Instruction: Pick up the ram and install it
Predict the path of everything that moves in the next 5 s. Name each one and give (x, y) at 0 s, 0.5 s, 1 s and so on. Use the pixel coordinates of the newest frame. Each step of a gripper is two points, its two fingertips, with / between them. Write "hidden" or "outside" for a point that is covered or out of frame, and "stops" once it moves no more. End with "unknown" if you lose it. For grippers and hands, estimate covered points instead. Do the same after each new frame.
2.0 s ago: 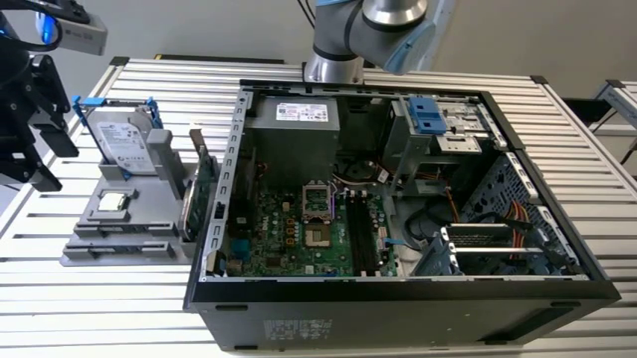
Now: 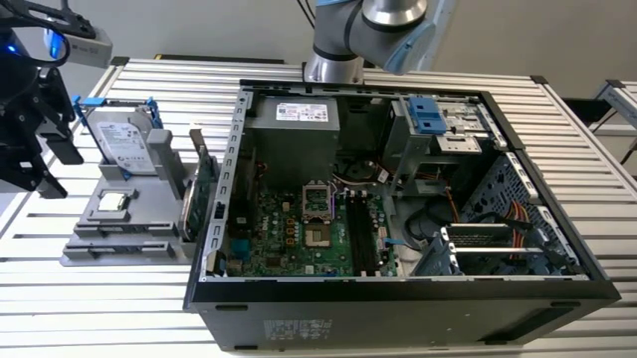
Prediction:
gripper: (75, 143)/(45, 204) (76, 145)/(46, 206) (77, 147)/(48, 208) (79, 150)/(49, 210) (80, 151)/(51, 212) (81, 153)/(53, 213) (82, 155)/(54, 215) (83, 157)/(56, 217) (84, 159)/(57, 218) stops

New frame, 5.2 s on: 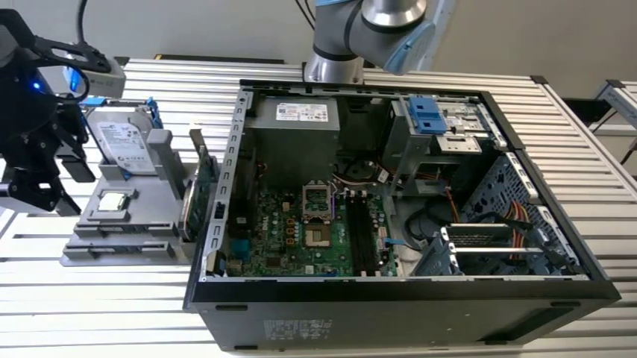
gripper: (87, 162)/(60, 222) (88, 164)/(62, 223) (89, 166)/(63, 225) (90, 168)/(65, 227) (91, 170)/(66, 228) (92, 172)/(67, 230) (93, 174)/(68, 232) (94, 176)/(69, 234) (95, 178)/(70, 236) stops

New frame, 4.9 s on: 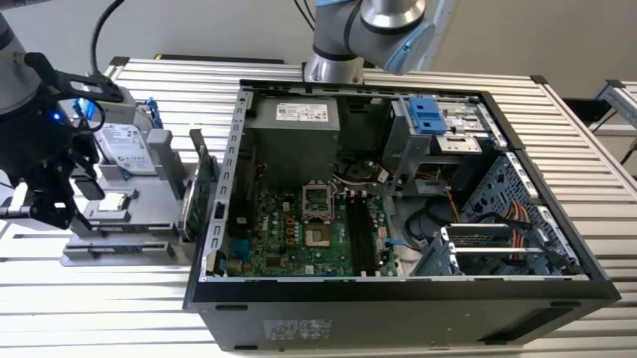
gripper: (97, 181)/(73, 239) (99, 182)/(75, 239) (100, 183)/(76, 240) (101, 185)/(78, 242) (102, 187)/(79, 243) (103, 189)/(80, 245) (104, 190)/(82, 247) (105, 192)/(83, 248) (106, 193)/(84, 249) stops

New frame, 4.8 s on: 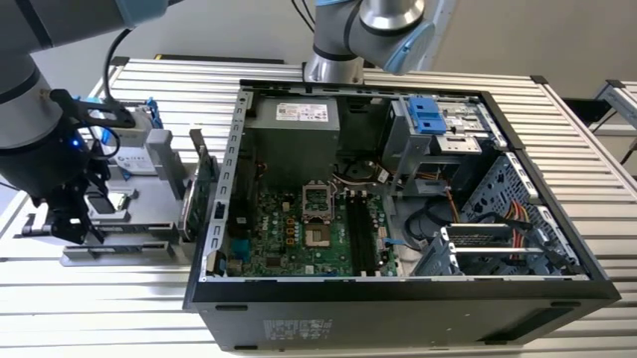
gripper: (108, 196)/(86, 252) (109, 198)/(88, 254) (110, 199)/(89, 255) (110, 201)/(90, 256) (112, 202)/(92, 258) (113, 204)/(93, 259) (114, 206)/(94, 261) (115, 207)/(95, 262) (116, 209)/(97, 263) (118, 211)/(99, 266) (119, 214)/(101, 268)

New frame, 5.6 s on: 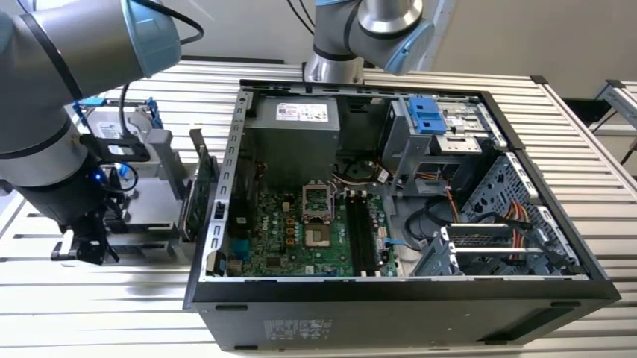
gripper: (121, 217)/(103, 270) (122, 219)/(105, 272) (123, 220)/(106, 273) (124, 221)/(107, 274) (124, 221)/(107, 274) (119, 251)/(119, 251) stops

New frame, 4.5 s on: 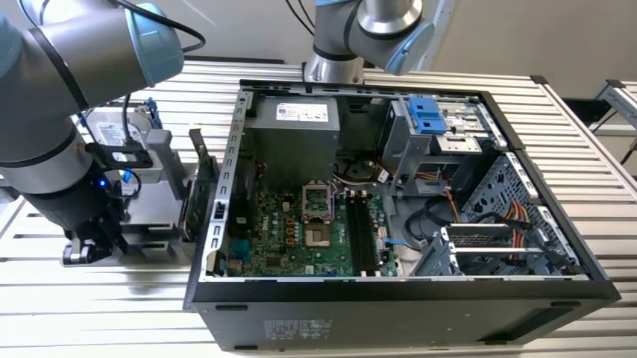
RAM stick: (117, 250) (117, 250) (117, 250) (117, 250) (117, 249) (115, 246) (113, 244) (111, 242) (110, 241) (108, 239) (105, 237)
gripper: (119, 251)/(119, 251) (120, 251)/(120, 251) (120, 251)/(120, 251) (120, 251)/(120, 251) (119, 250)/(119, 250) (117, 249)/(117, 249) (116, 247)/(116, 247) (114, 244)/(114, 244) (113, 243)/(113, 243) stops

